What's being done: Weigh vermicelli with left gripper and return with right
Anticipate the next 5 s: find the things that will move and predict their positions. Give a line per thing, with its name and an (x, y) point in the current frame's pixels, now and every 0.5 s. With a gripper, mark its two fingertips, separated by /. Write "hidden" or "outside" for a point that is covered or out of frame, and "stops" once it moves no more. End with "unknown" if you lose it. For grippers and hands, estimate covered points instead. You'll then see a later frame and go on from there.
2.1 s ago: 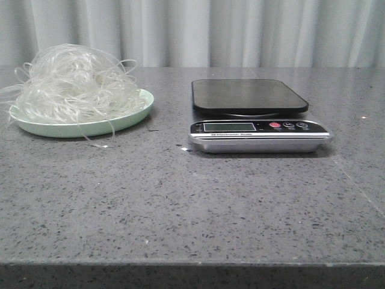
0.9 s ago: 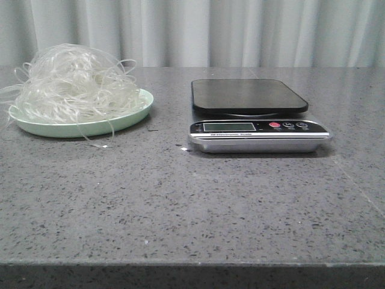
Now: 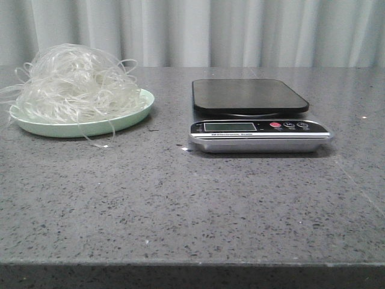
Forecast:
white vermicelli bundle: (79, 88) (79, 88) (79, 88) (79, 88) (79, 90) (84, 79) (160, 43) (235, 26) (243, 65) stops
left gripper: outside outside outside (90, 61)/(98, 52) (93, 85)/(101, 78) (89, 63)/(97, 56) outside outside (245, 38)/(253, 30) (249, 40)/(258, 30) (252, 31)/(262, 19)

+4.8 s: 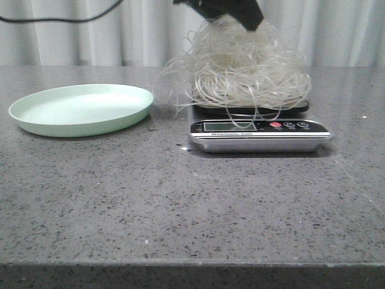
right gripper: outside outside outside outside outside outside outside outside (237, 37)/(281, 36) (226, 72)/(270, 67) (238, 68)/(260, 65)

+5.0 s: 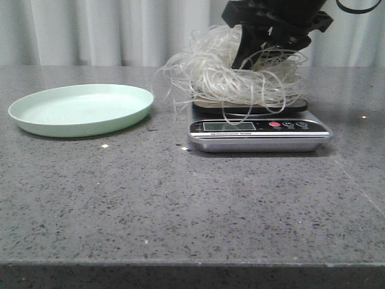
white vermicelli bundle: (239, 69) (245, 36) (140, 25) (89, 61) (82, 87) (84, 88) (86, 88) stops
right gripper: (238, 70)/(260, 67) (239, 8)/(261, 7) outside (72, 75)/(95, 72) (70, 77)/(95, 73) outside outside outside outside outside outside

